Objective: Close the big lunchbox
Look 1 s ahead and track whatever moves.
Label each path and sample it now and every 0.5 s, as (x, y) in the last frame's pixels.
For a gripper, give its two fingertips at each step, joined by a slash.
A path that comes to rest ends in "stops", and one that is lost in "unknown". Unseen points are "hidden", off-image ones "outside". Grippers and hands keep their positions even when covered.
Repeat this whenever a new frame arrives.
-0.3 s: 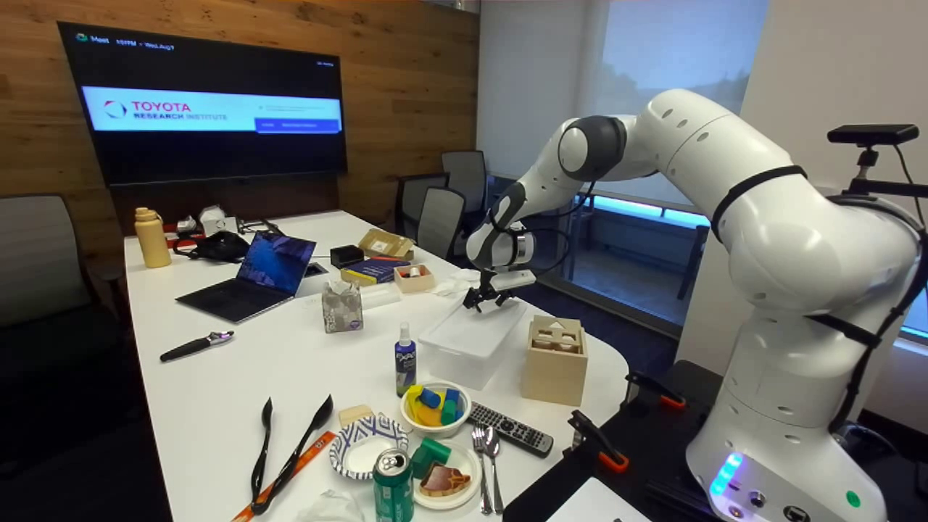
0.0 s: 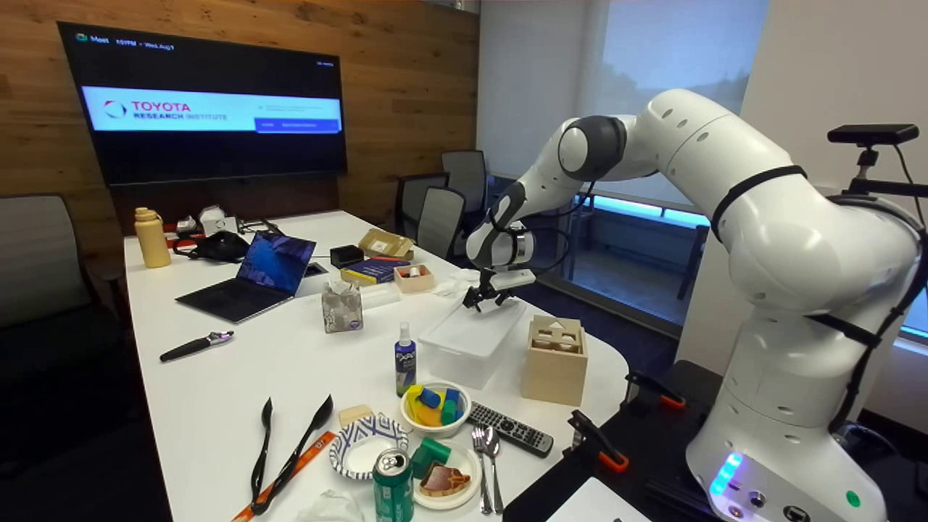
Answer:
gripper: (499, 311)/(477, 317) (499, 311)/(477, 317) (488, 280)/(469, 288)

